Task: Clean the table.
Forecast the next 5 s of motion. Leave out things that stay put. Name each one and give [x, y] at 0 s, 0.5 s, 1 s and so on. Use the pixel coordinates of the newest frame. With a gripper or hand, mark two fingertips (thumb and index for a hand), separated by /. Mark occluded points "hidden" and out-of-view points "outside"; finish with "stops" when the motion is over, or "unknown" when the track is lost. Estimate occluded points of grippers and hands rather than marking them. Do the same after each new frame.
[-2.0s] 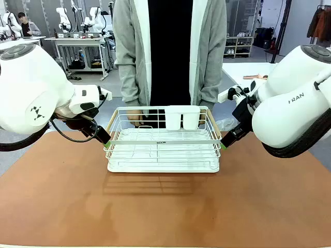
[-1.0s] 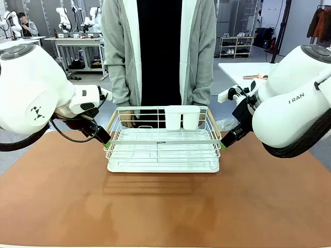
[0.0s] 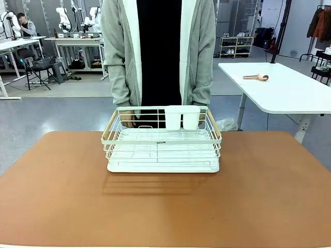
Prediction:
pink lint roller: [257, 78] [257, 78] [257, 78] [258, 75] [261, 67] [223, 63] [158, 67] [142, 76] [99, 93] [78, 100] [71, 99]
hand on the left: [135, 124]/[131, 128] [133, 124]/[130, 128] [135, 125]/[131, 129] [152, 123]/[147, 128] [170, 114]/[166, 119] [166, 97]/[166, 103] [144, 76]/[149, 83] [137, 72]/[139, 79] [96, 89]/[91, 94] [74, 95]/[67, 100] [67, 95]/[58, 99]
hand on the right: [195, 121]/[198, 126] [193, 120]/[195, 125] [190, 115]/[193, 120] [219, 89]/[221, 93] [243, 75]/[242, 79] [222, 64]/[223, 69] [163, 61]/[164, 68] [158, 67]/[154, 75] [197, 106]/[198, 112] [204, 122]/[206, 126] [188, 121]/[190, 126]

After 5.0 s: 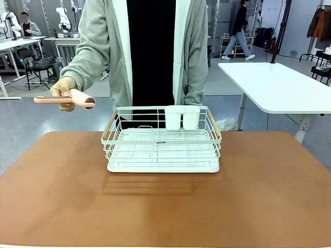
pink lint roller: [71, 99] [71, 101] [69, 102] [64, 103] [62, 104] stops
white wire dish rack: [162, 141] [162, 141] [162, 141] [162, 141] [162, 141] [162, 141] [162, 141] [162, 141] [162, 141] [163, 135] [164, 120]
hand on the left: [67, 95]/[58, 99] [67, 96]/[59, 100] [66, 97]/[57, 100] [62, 98]/[54, 101] [61, 99]/[52, 102] [60, 100]/[52, 102] [58, 99]/[51, 101] [74, 110]/[69, 113] [103, 125]/[99, 131] [110, 116]/[107, 126] [116, 102]/[112, 114]
hand on the right: [188, 121]/[190, 126] [192, 122]/[194, 127] [195, 123]/[197, 128] [196, 123]/[198, 128] [195, 123]/[198, 128] [196, 123]/[198, 128] [196, 123]/[198, 128] [197, 123]/[199, 128] [205, 123]/[207, 128] [217, 117]/[219, 124] [216, 104]/[217, 114]
robot's left gripper: outside [20, 94]/[6, 118] [40, 98]/[27, 122] [45, 90]/[37, 114] [50, 91]/[43, 114] [49, 97]/[46, 108] [48, 102]/[48, 103] stops

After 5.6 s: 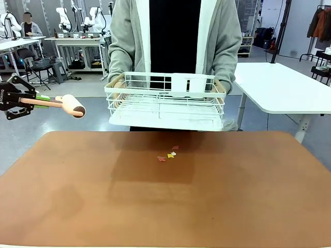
pink lint roller: [59, 104] [59, 104] [77, 115] [94, 125] [111, 136] [111, 137] [119, 139] [131, 142] [140, 146] [144, 151] [160, 153]
white wire dish rack: [166, 102] [158, 90] [159, 89] [161, 87] [162, 86] [162, 87] stops
hand on the left: [124, 86]/[118, 100] [124, 86]/[119, 93] [125, 83]/[121, 91] [126, 80]/[122, 90] stops
hand on the right: [214, 89]/[216, 102] [195, 86]/[193, 91] [196, 83]/[194, 90] [197, 80]/[194, 88] stops
robot's left gripper: [49, 100]/[47, 105] [49, 100]/[47, 105] [51, 98]/[49, 103] [85, 99]/[81, 103] [106, 126]/[102, 128] [107, 128]/[103, 130] [109, 129]/[105, 131] [128, 133]/[125, 135] [136, 136]/[133, 138] [140, 141]/[136, 143] [155, 143]/[151, 146]

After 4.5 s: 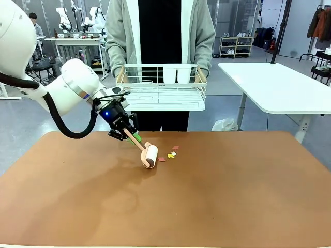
pink lint roller: [144, 151] [160, 153] [175, 154] [185, 150] [187, 137] [174, 129] [139, 128] [118, 128] [100, 129] [101, 128] [106, 127]
yellow paper scrap: [171, 156] [171, 156] [185, 151] [195, 143] [197, 131] [187, 124] [156, 125] [135, 126] [116, 127] [117, 126] [121, 125]
robot's left gripper: [140, 141]/[136, 143] [155, 143]/[151, 146] [175, 145]/[171, 148] [181, 145]/[178, 148] [185, 140]/[181, 142] [178, 116]/[174, 119] [144, 117]/[140, 120] [93, 116]/[89, 119] [95, 118]/[91, 120] [96, 116]/[92, 119] [102, 117]/[98, 119]

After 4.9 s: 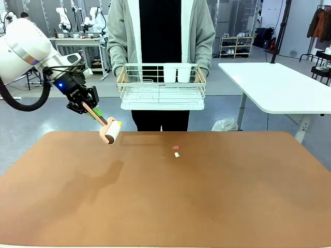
pink lint roller: [105, 126] [111, 132] [120, 136] [129, 140] [132, 143] [132, 145] [134, 145] [145, 146] [166, 147] [192, 148] [193, 140]
yellow paper scrap: [120, 123] [124, 130] [133, 134] [141, 137] [144, 139] [145, 142] [145, 142] hidden [175, 141] hidden hidden
robot's left gripper: [101, 116]/[97, 118] [106, 122]/[102, 125] [113, 130]/[110, 132] [124, 130]/[121, 133] [127, 134]/[124, 137] [128, 137]/[125, 139] [128, 137]/[125, 139] [141, 138]/[137, 140] [162, 139]/[159, 141] [187, 139]/[184, 141] [191, 138]/[187, 140]

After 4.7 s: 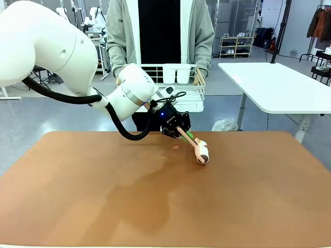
pink lint roller: [196, 147] [191, 135] [186, 123] [144, 132] [130, 136] [131, 134] [138, 133] [146, 137] [150, 141] [159, 141] [176, 141]
red paper scrap: [205, 146] [201, 134] [197, 122] [156, 132] [141, 136] [142, 134] [148, 132] [155, 137] [156, 141] hidden hidden
yellow paper scrap: [199, 141] hidden hidden hidden hidden hidden hidden hidden hidden [159, 136] hidden
robot's left gripper: [192, 138]/[188, 140] [191, 136]/[187, 138] [181, 112]/[177, 115] [130, 124]/[126, 126] [125, 125]/[121, 128] [125, 125]/[121, 128] [137, 122]/[133, 124] [143, 128]/[139, 130] [147, 133]/[143, 135] [153, 133]/[149, 135] [175, 133]/[171, 135]

